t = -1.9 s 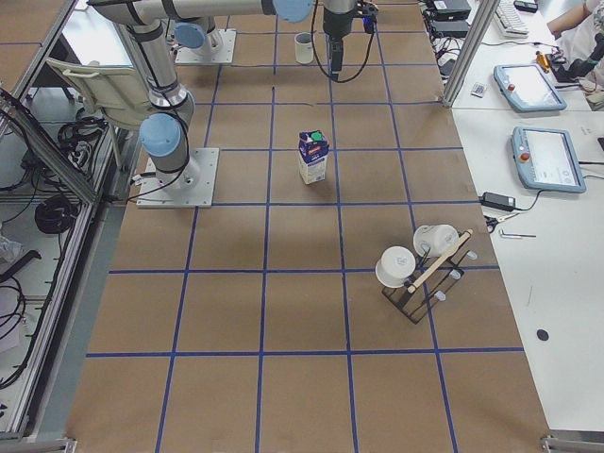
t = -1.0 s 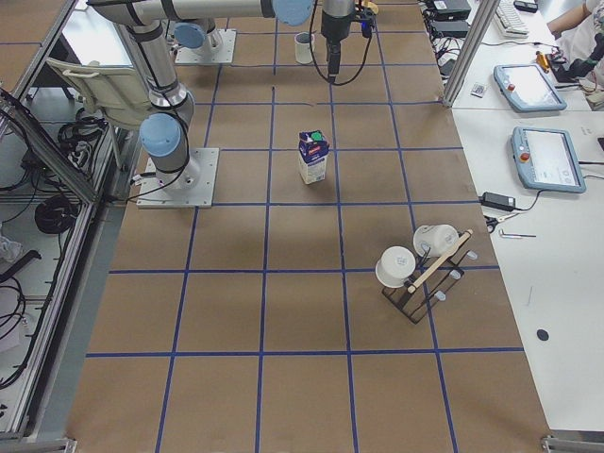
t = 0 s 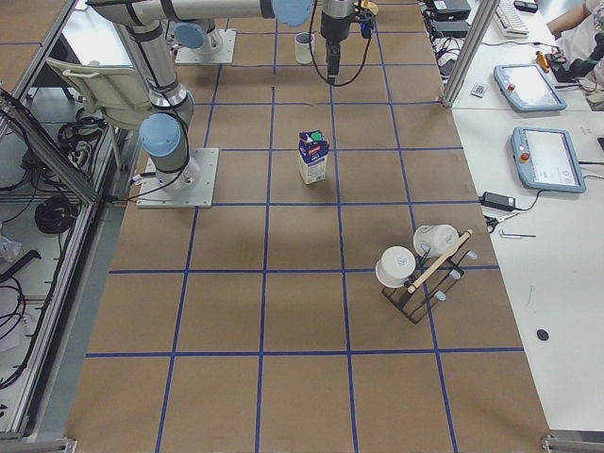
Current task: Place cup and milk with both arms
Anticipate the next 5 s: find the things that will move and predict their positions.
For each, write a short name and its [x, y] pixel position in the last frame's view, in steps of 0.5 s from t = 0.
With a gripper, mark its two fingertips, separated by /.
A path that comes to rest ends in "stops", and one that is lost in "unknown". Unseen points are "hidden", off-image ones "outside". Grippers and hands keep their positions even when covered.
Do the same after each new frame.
white cup: [304, 48] [304, 48] [304, 48] hidden hidden hidden hidden hidden hidden [324, 31] [323, 36]
robot's left gripper: outside outside outside outside/[319, 9] [308, 21]/[315, 33] [305, 34]/[313, 46] [305, 42]/[309, 49] [312, 43]/[313, 44] [322, 36]/[322, 37] [328, 30]/[328, 31] [328, 33]/[328, 34]
robot's right gripper: [330, 64]/[331, 83] [329, 65]/[330, 84] [330, 74]/[331, 92] [333, 99]/[335, 117] [330, 117]/[337, 137] [318, 116]/[329, 137] [308, 125]/[321, 145] [307, 129]/[320, 148] [306, 132]/[318, 151] [307, 135]/[317, 150] [314, 135]/[321, 145]

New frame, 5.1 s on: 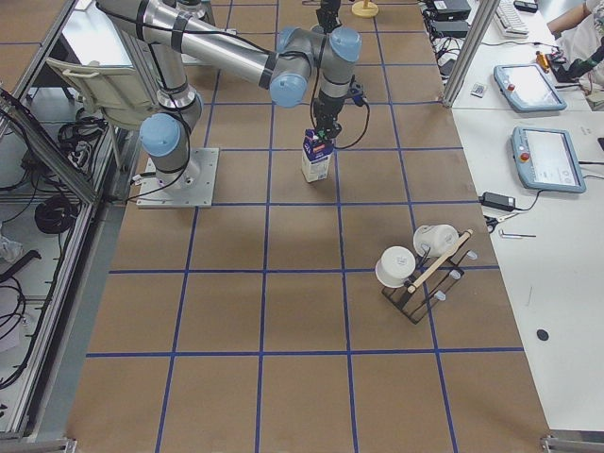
blue and white milk carton: [317, 156] [318, 152] [323, 142] [329, 132] [333, 122] [337, 112] [337, 105] [334, 102] [336, 102] stops
white cup: [323, 38] hidden hidden [323, 84] [322, 88] [321, 92] stops
robot's left gripper: [326, 38]/[327, 38] [320, 61]/[320, 61] [330, 76]/[330, 76] [331, 87]/[332, 88] [326, 84]/[338, 89] [335, 54]/[353, 61] [332, 19]/[344, 27] outside/[332, 0] outside stops
robot's right gripper: [318, 133]/[324, 143] [319, 128]/[324, 137] [324, 121]/[327, 130] [330, 108]/[331, 117] [337, 97]/[337, 105] [341, 86]/[341, 94] [338, 79]/[338, 86] [335, 77]/[336, 85] [336, 77]/[337, 85] [338, 70]/[340, 84] [342, 63]/[344, 81]

